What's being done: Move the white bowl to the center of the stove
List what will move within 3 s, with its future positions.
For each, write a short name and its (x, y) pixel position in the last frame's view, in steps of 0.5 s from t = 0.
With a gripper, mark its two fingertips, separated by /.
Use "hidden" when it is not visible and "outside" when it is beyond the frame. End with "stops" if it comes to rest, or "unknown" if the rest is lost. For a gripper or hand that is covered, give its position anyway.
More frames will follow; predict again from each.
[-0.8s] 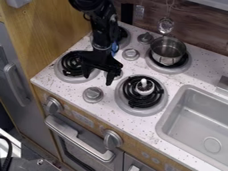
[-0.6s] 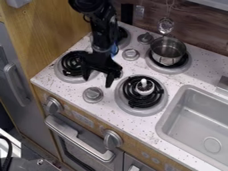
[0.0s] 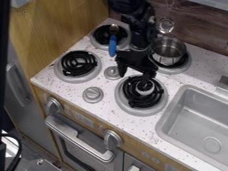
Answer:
small white mushroom-shaped bowl: (145, 87) (144, 85) (143, 77) (142, 68) (128, 60) (120, 56) (119, 57)
black robot gripper: (122, 77)/(142, 87) (127, 76)/(146, 86) (128, 72)/(145, 81) (129, 68)/(144, 75) (116, 61)/(130, 67) (109, 55)/(125, 62) (108, 52)/(127, 58)

